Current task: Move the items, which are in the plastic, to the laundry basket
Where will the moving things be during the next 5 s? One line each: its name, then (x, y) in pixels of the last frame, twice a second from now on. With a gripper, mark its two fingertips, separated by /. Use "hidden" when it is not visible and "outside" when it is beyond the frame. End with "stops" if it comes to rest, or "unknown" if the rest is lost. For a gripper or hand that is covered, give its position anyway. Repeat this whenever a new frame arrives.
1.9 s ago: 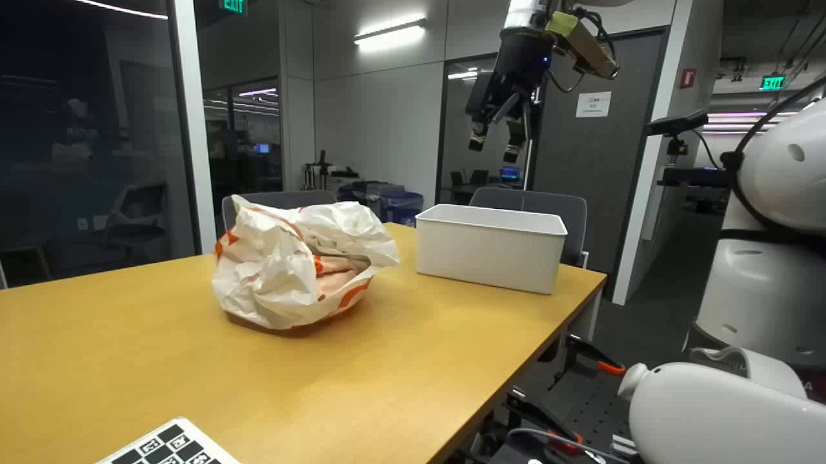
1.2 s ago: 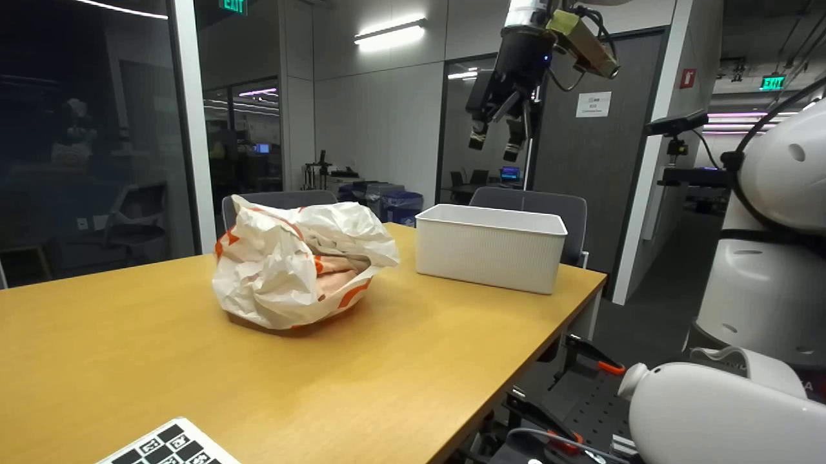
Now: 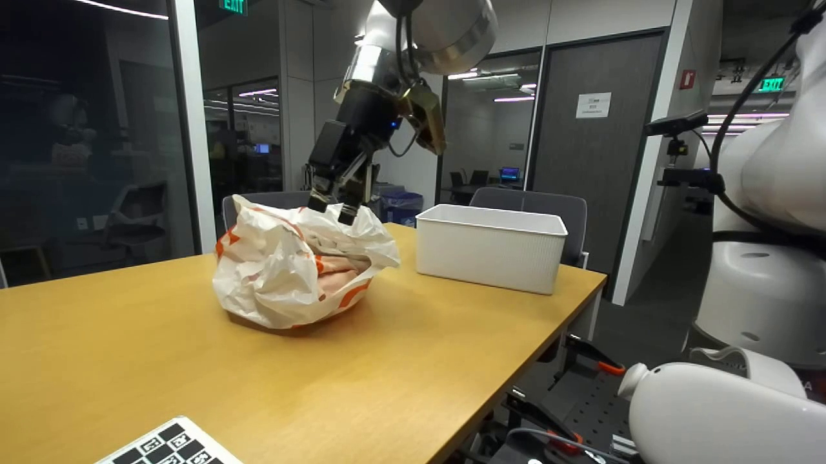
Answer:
peach cloth: (328, 276) (328, 276) (328, 276) (328, 276) (328, 276) (330, 276) (329, 278) (324, 275) (312, 272) (301, 264) (300, 245)
gripper: (346, 223)/(321, 212) (324, 254)/(308, 249) (335, 256)/(330, 268) (331, 249)/(330, 266) (334, 250)/(332, 267) (335, 250)/(336, 270) (311, 261)/(313, 284) (309, 263)/(310, 282) (301, 274)/(300, 278) (290, 256)/(289, 259) (292, 209)/(290, 211)

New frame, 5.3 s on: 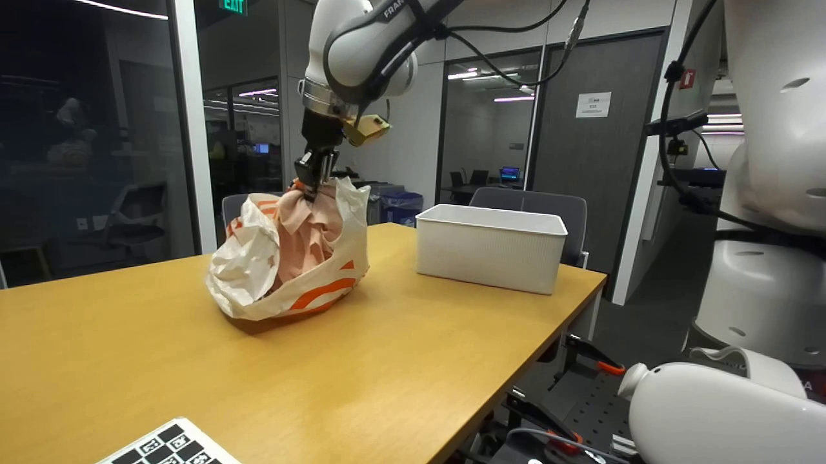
peach cloth: (305, 235) (284, 231) (265, 188) (289, 136) (366, 133) (436, 161) (459, 196) (480, 229) stops
gripper: (313, 197)/(310, 199) (290, 184)/(286, 183) (270, 129)/(266, 127) (297, 81)/(292, 79) (377, 93)/(373, 92) (453, 127)/(450, 127) (498, 176)/(487, 177) (473, 160)/(444, 164) (388, 145)/(354, 146) (326, 159)/(286, 150) (311, 208)/(273, 202)

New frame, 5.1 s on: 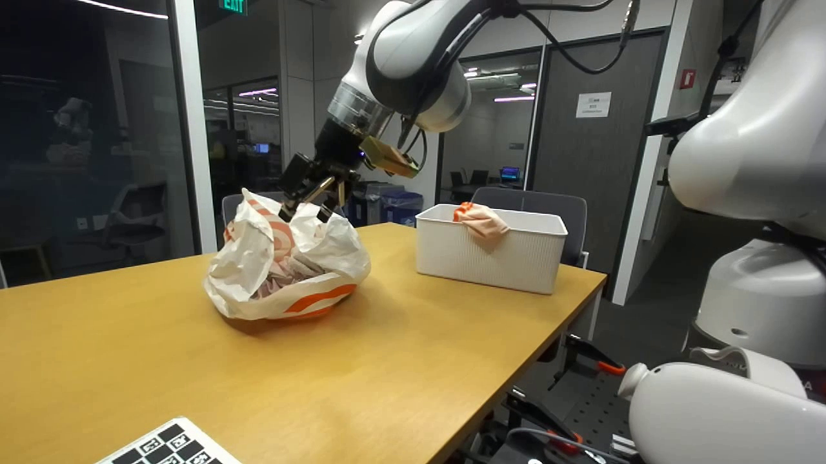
off-white cloth: (292, 278) (292, 278) (292, 278) (292, 278) (292, 278) (292, 278) (294, 278) (302, 275) (309, 276) (309, 277) (301, 275)
gripper: (319, 219)/(285, 219) (308, 218)/(283, 227) (308, 216)/(294, 233) (280, 209)/(279, 234) (282, 222)/(288, 249) (278, 233)/(288, 261) (272, 238)/(285, 268) (300, 224)/(310, 252) (314, 234)/(320, 261) (314, 241)/(318, 266) (311, 250)/(313, 271)

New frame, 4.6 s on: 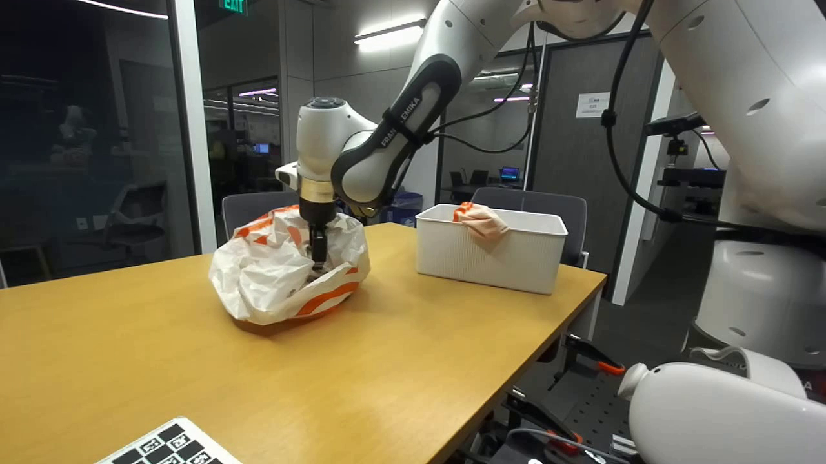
off-white cloth: (308, 277) (299, 274) (290, 271) (281, 266) (287, 244) (287, 212) (290, 175) (306, 140) (366, 119) (420, 126) (457, 184)
white and orange plastic bag: (289, 267) (278, 272) (266, 276) (255, 281) (262, 276) (283, 262) stops
gripper: (314, 243)/(317, 268) (310, 251)/(312, 270) (305, 256)/(305, 261) (281, 243)/(279, 246) (278, 217)/(274, 218) (294, 181)/(289, 182) (281, 148)/(275, 148) (309, 101)/(304, 101) (366, 64)/(360, 63) (433, 95)/(427, 96) (462, 161)/(456, 162)

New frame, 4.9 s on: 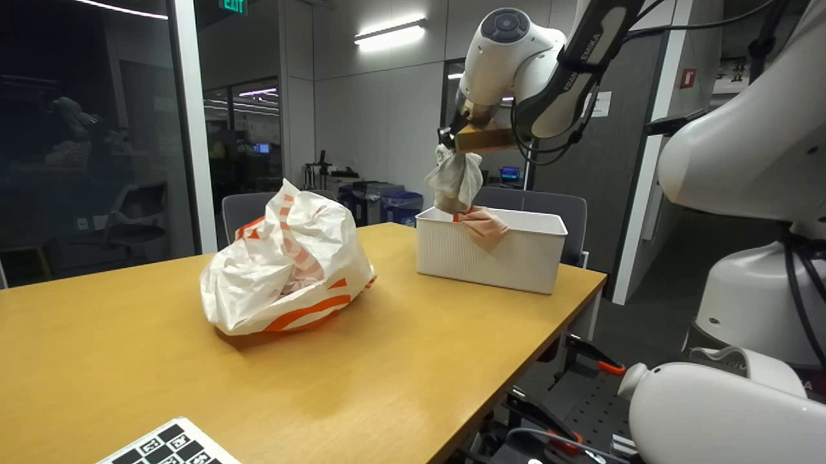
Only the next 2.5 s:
off-white cloth: (454, 179) (471, 214) stops
gripper: (460, 153)/(454, 154) (479, 197)/(474, 199) (485, 208)/(474, 213) (456, 181)/(428, 193) (449, 176)/(416, 187) (451, 168)/(413, 176)

